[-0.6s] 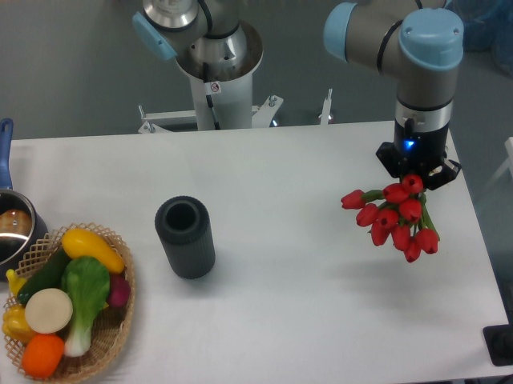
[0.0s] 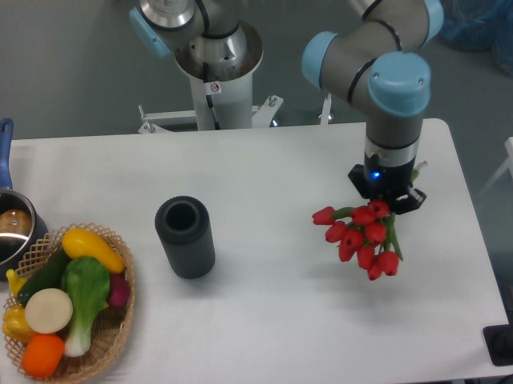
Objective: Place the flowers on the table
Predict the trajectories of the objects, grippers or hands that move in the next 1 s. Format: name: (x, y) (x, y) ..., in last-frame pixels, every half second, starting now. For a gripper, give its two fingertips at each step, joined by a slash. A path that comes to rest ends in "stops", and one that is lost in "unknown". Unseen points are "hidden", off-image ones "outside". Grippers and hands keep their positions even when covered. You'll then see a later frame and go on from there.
bunch of red tulips: (368, 232) (350, 242) (331, 252)
black robot gripper: (379, 210)/(393, 216) (361, 213)/(377, 221) (342, 217)/(362, 227)

